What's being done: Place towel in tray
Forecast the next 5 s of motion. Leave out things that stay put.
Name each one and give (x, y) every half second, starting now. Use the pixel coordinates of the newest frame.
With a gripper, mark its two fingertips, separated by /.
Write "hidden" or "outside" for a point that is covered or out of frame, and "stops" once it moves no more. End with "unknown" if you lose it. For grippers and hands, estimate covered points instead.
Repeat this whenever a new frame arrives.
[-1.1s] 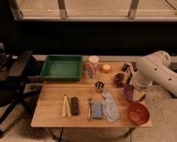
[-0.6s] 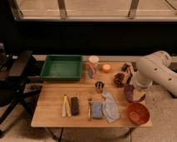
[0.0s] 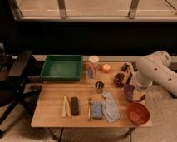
light blue towel: (111, 108) (111, 108) (111, 108) (111, 108) (111, 108) (111, 108) (111, 108) (111, 108) (111, 108) (110, 107) (111, 97)
robot's right gripper: (136, 100)/(132, 83) (136, 100)/(132, 83) (135, 100)/(131, 83) (126, 101)/(122, 85) (125, 101)/(122, 85) (118, 105)/(115, 89) (116, 112)/(112, 97) (114, 117)/(111, 102) (112, 116)/(111, 104) (110, 109)/(110, 107) (113, 99)/(113, 98)

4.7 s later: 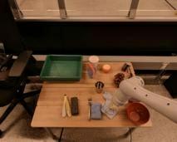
light blue towel: (110, 106) (112, 91) (113, 79) (109, 73) (98, 63) (84, 56) (84, 56) (78, 56) (72, 58) (69, 60) (70, 65)
robot's right gripper: (111, 107)/(111, 106) (115, 91)/(115, 90) (115, 72)/(115, 71) (114, 70)/(114, 69) (103, 58)/(103, 57) (89, 52)/(88, 51) (89, 52)/(89, 51) (82, 51)/(82, 50) (76, 53)/(76, 52) (73, 56)/(72, 52) (73, 61)/(71, 51)

